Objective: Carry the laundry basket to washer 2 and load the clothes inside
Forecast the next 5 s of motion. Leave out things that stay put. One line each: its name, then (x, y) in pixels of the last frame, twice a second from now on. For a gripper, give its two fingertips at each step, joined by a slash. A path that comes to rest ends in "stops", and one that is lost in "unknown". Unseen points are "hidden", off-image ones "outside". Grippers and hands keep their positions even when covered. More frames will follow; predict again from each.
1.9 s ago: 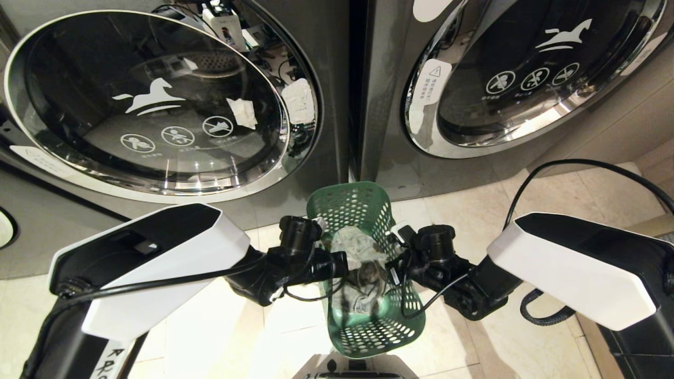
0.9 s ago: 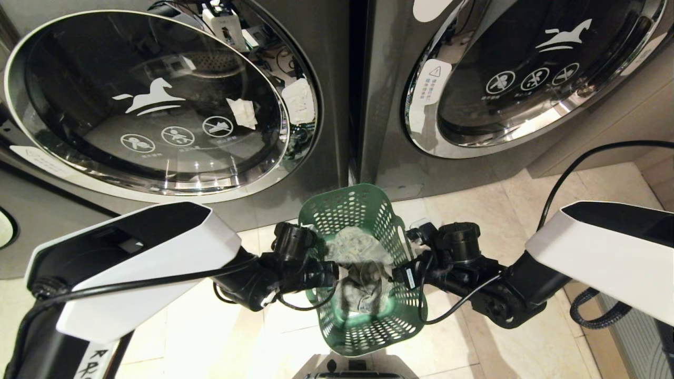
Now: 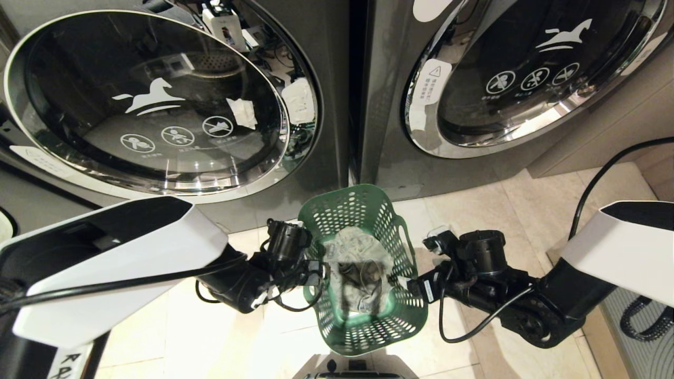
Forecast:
green laundry basket: (362, 270) (362, 270) (362, 270) (362, 270) (362, 270) (362, 270) (362, 270) (362, 270) (362, 271) (361, 281) (360, 293)
robot's left gripper: (288, 266)/(323, 269) (275, 264)/(304, 266) (259, 243)/(261, 243) (126, 247)/(128, 247) (27, 367)/(31, 368) outside outside stops
robot's right gripper: (398, 276)/(435, 259) (417, 278)/(445, 265) (465, 258)/(467, 257) (593, 262)/(596, 262) outside outside outside stops

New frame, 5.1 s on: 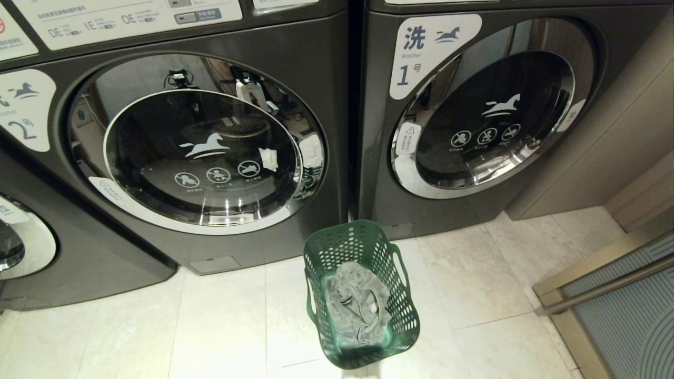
green laundry basket: (360, 295) (360, 307) (360, 320) (360, 334) (360, 339) (360, 339) (360, 339) (343, 340) (316, 340) (284, 341) (265, 342)

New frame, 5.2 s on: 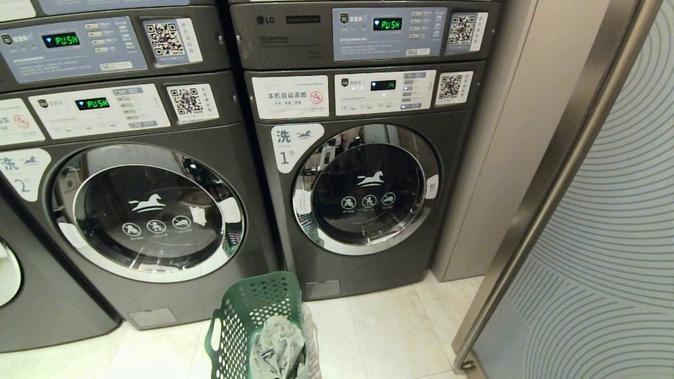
green laundry basket: (260, 342) (257, 350) (249, 367) (244, 375) stops
robot's left gripper: outside outside outside outside outside outside (119, 236)/(121, 235) (139, 239)/(140, 239) (141, 250)/(142, 250) (165, 251)/(178, 253) (171, 243)/(192, 243)

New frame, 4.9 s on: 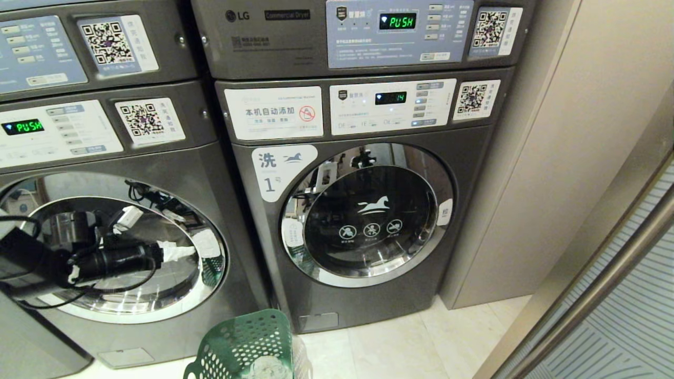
robot's left gripper: (171, 245)/(190, 245) (174, 244)/(196, 244) (178, 241)/(200, 242) (186, 240)/(207, 238) (187, 243)/(209, 239) (186, 242)/(209, 238) (196, 241)/(218, 238) (202, 239)/(223, 237) (195, 246)/(217, 243) (178, 249)/(202, 245) (166, 242)/(192, 237)

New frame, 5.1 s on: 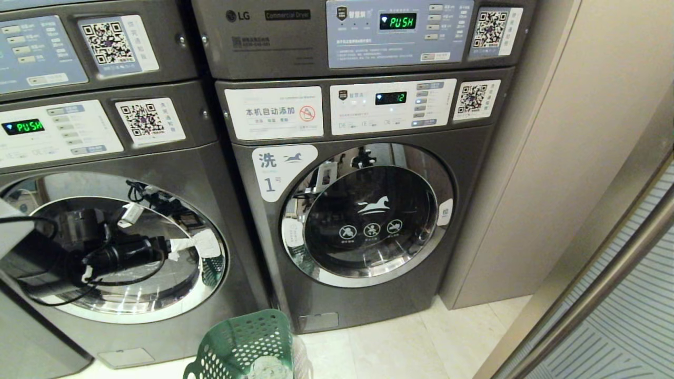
green laundry basket: (242, 377) (242, 377) (242, 377) (242, 377) (242, 377) (240, 374) (237, 371) (234, 368) (232, 365) (229, 363) (227, 361)
robot's left gripper: (165, 240)/(191, 236) (162, 240)/(188, 235) (158, 240)/(185, 234) (157, 237)/(184, 231) (157, 233)/(184, 227) (156, 233)/(183, 227) (155, 232)/(182, 225) (153, 224)/(181, 219) (152, 210)/(179, 205) (151, 203)/(178, 199) (159, 201)/(185, 199)

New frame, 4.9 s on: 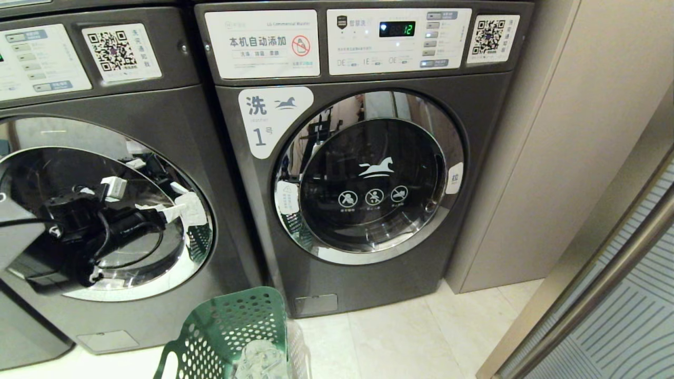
robot's left gripper: (157, 200)/(184, 198) (165, 200)/(190, 201) (173, 200)/(195, 203) (178, 205)/(200, 209) (191, 204)/(212, 209) (198, 201)/(215, 208) (199, 206)/(211, 217) (199, 210)/(211, 221) stops

